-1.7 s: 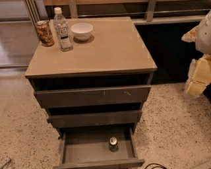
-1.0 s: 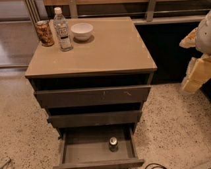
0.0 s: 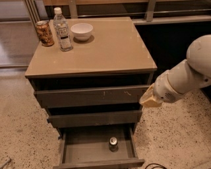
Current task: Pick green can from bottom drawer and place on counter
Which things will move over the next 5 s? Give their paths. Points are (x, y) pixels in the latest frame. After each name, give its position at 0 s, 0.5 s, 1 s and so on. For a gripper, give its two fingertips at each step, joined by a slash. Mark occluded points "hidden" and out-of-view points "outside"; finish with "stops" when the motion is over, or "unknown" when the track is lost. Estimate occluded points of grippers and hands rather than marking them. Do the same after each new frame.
robot gripper: (140, 103)/(141, 100) (139, 105)/(140, 102) (138, 107)/(139, 104) (132, 121)/(134, 118) (128, 127)/(130, 124) (127, 131)/(129, 128) (128, 137)/(130, 134) (126, 142)/(127, 139) (125, 147)/(126, 143) (122, 148)/(124, 145) (119, 153)/(121, 141)

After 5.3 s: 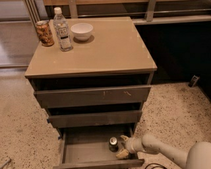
green can: (113, 144) (113, 144) (113, 144) (113, 145) (113, 146) (113, 145) (114, 142) (108, 141) (107, 138) (107, 135) (105, 122)
robot gripper: (116, 156)/(121, 136) (114, 156)/(119, 133) (110, 154)/(115, 132) (110, 153)/(113, 135) (109, 151)/(111, 137) (109, 149)/(110, 138) (110, 146)/(111, 134) (103, 145)/(105, 132) (102, 141)/(105, 128) (101, 137)/(104, 124) (98, 124)/(101, 111)

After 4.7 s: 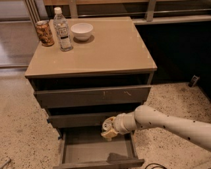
green can: (107, 132) (104, 117) (103, 104) (102, 93) (102, 82) (102, 75) (103, 68) (103, 61) (104, 52) (104, 46) (104, 48)
robot gripper: (101, 134)/(104, 121) (96, 119)/(99, 106) (94, 106)/(97, 93) (93, 94)/(97, 81) (92, 83)/(96, 69) (93, 75)/(97, 63) (93, 68)/(98, 56) (94, 60)/(98, 50) (95, 51)/(99, 42) (96, 45)/(100, 37) (96, 46)/(100, 38)

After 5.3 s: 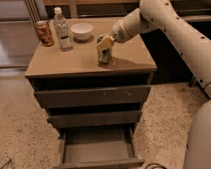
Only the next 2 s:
robot gripper: (96, 48)/(100, 40) (96, 48)/(99, 41) (96, 48)/(99, 41) (95, 50)/(99, 40) (95, 55)/(100, 38)

